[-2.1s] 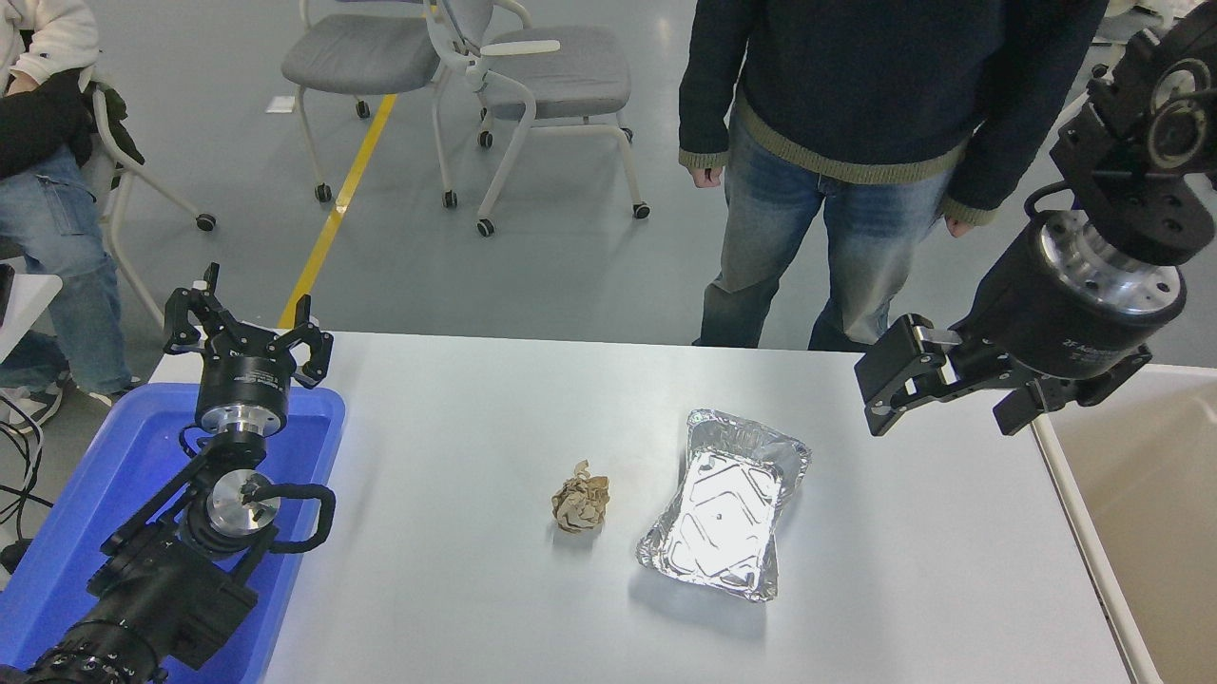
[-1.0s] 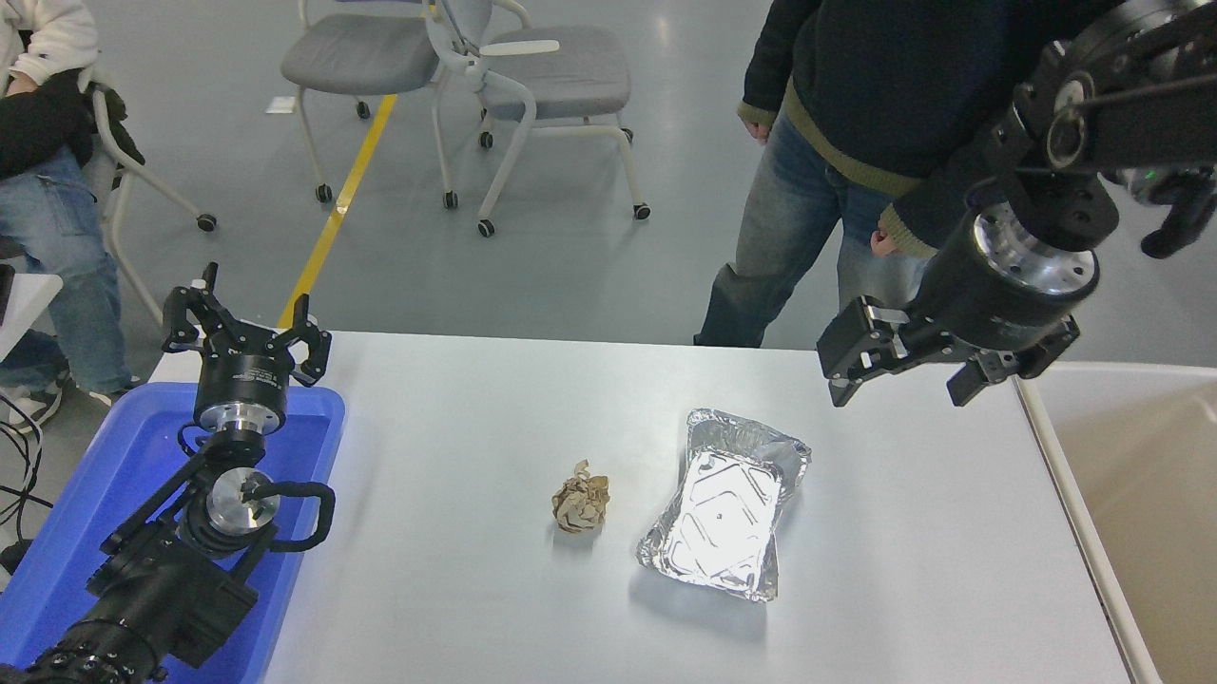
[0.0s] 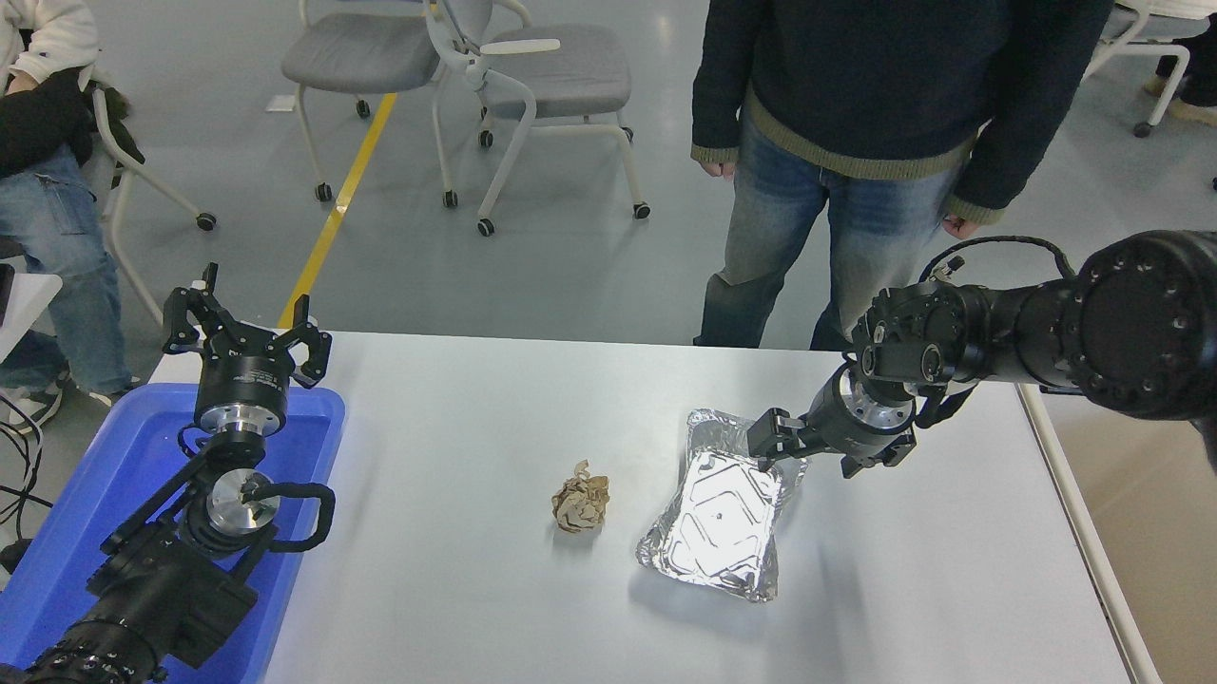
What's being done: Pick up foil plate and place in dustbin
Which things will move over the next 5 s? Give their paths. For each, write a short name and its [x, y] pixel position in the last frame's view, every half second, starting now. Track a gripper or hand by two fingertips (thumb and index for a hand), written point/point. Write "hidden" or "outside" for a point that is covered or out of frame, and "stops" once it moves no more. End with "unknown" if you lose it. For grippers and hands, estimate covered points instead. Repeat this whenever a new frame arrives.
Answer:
silver foil tray: [724, 505] [724, 505] [724, 505] [723, 505] [746, 533] [774, 566] [764, 555] [754, 532] [765, 478] [810, 422] [912, 309]
left hand: [732, 173]/[723, 177] [723, 185]/[712, 189] [721, 193]/[709, 196] [724, 197]/[712, 200] stops
robot's right gripper: [769, 460]/[847, 466] [780, 492]/[855, 499] [787, 503]/[860, 511] [786, 505]/[857, 515] [803, 516]/[830, 519] [818, 520]/[818, 520] [814, 511]/[814, 511] [801, 487]/[801, 487] [806, 424]/[806, 424] [854, 342]/[854, 342] [950, 256]/[950, 256]

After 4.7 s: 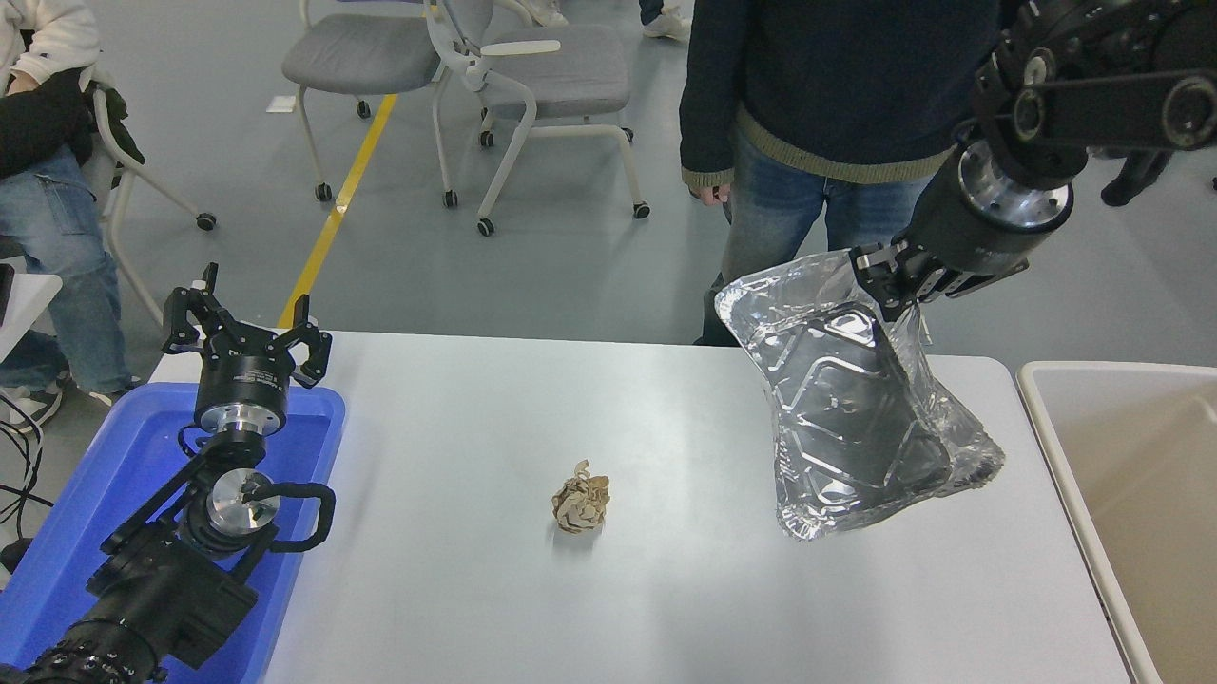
silver foil tray: [852, 395] [953, 251] [1137, 260] [1202, 322] [1189, 413] [1168, 549] hidden hidden hidden hidden hidden
crumpled brown paper ball: [580, 500] [580, 500] [580, 500] [580, 500] [580, 500] [580, 500] [670, 510] [802, 529] [772, 568] [754, 619] [757, 635]
left hand: [726, 200]/[717, 205] [726, 200]/[717, 205] [726, 203]/[717, 207] [728, 200]/[717, 206] [732, 206]/[717, 214] [691, 306]/[658, 314] [715, 451]/[689, 470] [827, 523]/[815, 548] [796, 561]/[780, 583] [769, 627]/[717, 625] [740, 310]/[709, 315]
right hand: outside [945, 220]/[956, 230] [944, 222]/[955, 231] [943, 219]/[956, 229] [944, 218]/[958, 228] [972, 209]/[986, 218] [927, 187]/[938, 193] [880, 159]/[889, 165] [923, 155]/[934, 161] [927, 151]/[937, 156] [976, 212]/[987, 222]
robot's right gripper: [888, 315]/[888, 315] [1015, 192]/[1015, 192] outside outside outside outside outside outside outside [1130, 318]/[1176, 385] [1097, 333]/[1164, 386]

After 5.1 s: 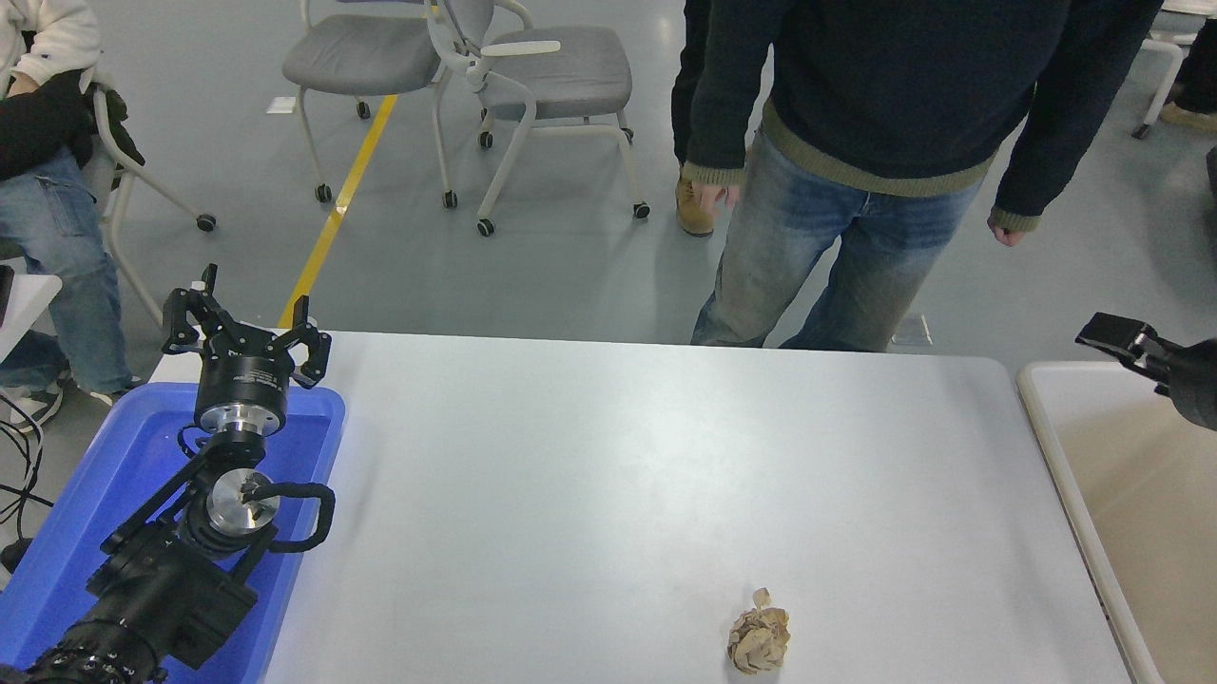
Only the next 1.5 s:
left hand: [732, 205]/[711, 215] [740, 126]/[732, 131] [696, 135]/[686, 142] [681, 125]/[673, 133]
right hand: [993, 232]/[1004, 243] [936, 228]/[944, 238] [897, 178]/[905, 186] [880, 167]/[888, 175]
robot's right gripper: [1094, 335]/[1165, 385] [1033, 300]/[1121, 325] [941, 285]/[1038, 287] [829, 361]/[925, 341]

